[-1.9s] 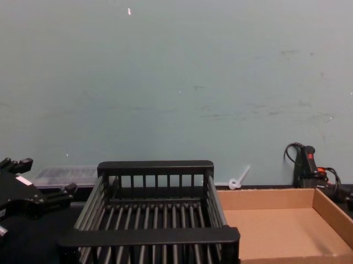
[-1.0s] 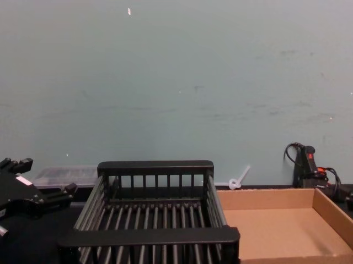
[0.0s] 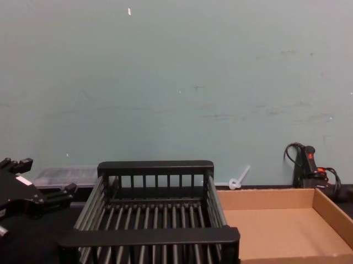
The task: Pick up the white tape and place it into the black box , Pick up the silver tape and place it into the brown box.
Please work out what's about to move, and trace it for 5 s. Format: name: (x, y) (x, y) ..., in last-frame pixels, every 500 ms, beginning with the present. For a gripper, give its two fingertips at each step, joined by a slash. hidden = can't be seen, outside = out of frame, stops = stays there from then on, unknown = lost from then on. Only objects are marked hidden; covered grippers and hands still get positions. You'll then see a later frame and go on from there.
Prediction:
robot's right gripper: (350, 189)/outside outside outside outside outside outside outside outside outside outside outside

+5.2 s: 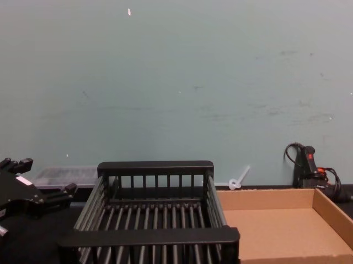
white tape roll: hidden hidden (350, 263) (323, 234) (286, 201) (250, 184) (215, 182) (184, 186) (174, 190) (174, 207) (175, 236)
robot's right gripper: outside outside outside (338, 210)/(341, 208) (299, 177)/(303, 176) (264, 161)/(267, 160) (230, 161)/(233, 160) (195, 165)/(198, 163) (188, 166)/(191, 164) (185, 167)/(192, 163) (176, 171)/(198, 160)

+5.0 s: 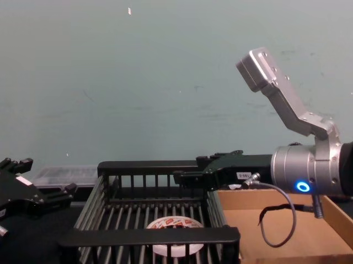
robot's right gripper: (176, 171)/(198, 160) (173, 173)/(202, 157) (185, 167)/(215, 151) (229, 177)/(259, 159) (264, 207)/(294, 186) (276, 254)/(306, 230) outside outside outside outside outside

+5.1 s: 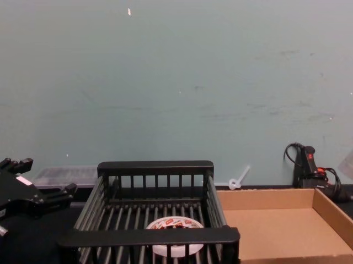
silver tape roll: hidden hidden hidden hidden hidden hidden hidden (302, 241) (300, 223) (295, 212) (290, 214)
robot's right gripper: outside outside outside outside outside outside outside (300, 251)/(306, 246) (304, 205)/(310, 202) (298, 197)/(303, 194) (293, 201)/(299, 198)

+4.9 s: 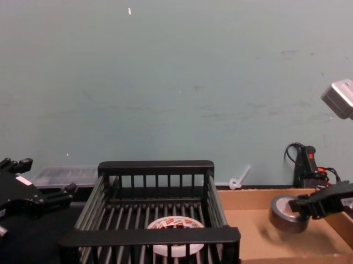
silver tape roll: (290, 214) (290, 216) (288, 228) stops
robot's right gripper: (293, 201)/(299, 198) (293, 201)/(300, 198) (285, 204)/(305, 195) (281, 207)/(311, 193) (284, 198)/(316, 183) (306, 168)/(345, 151) (323, 182)/outside (325, 179)/outside stops

